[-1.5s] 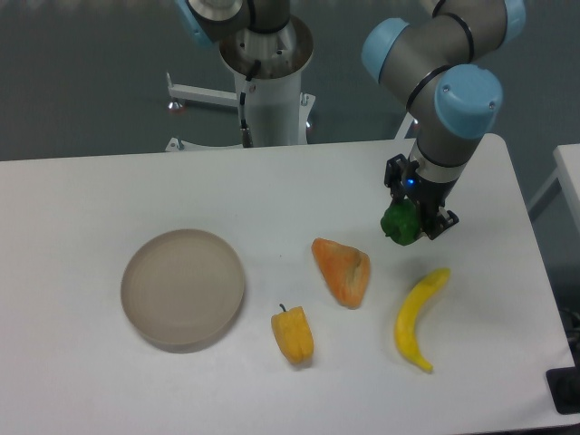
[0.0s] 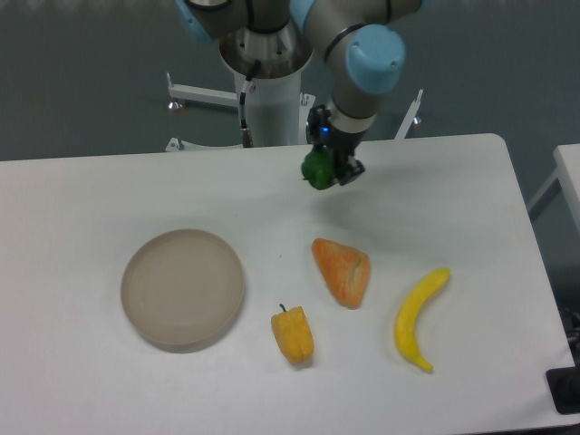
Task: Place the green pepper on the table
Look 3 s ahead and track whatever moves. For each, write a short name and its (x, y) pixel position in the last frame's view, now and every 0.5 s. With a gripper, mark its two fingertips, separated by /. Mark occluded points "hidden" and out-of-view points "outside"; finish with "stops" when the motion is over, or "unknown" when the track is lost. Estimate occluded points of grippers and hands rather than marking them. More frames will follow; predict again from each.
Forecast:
green pepper: (318, 169) (272, 186) (250, 194) (245, 193) stops
gripper: (323, 172)/(318, 164) (278, 189)/(273, 180) (261, 205)/(248, 185) (270, 211)/(247, 174) (332, 221)/(299, 185) (397, 230)/(367, 193) (420, 244)/(388, 206)

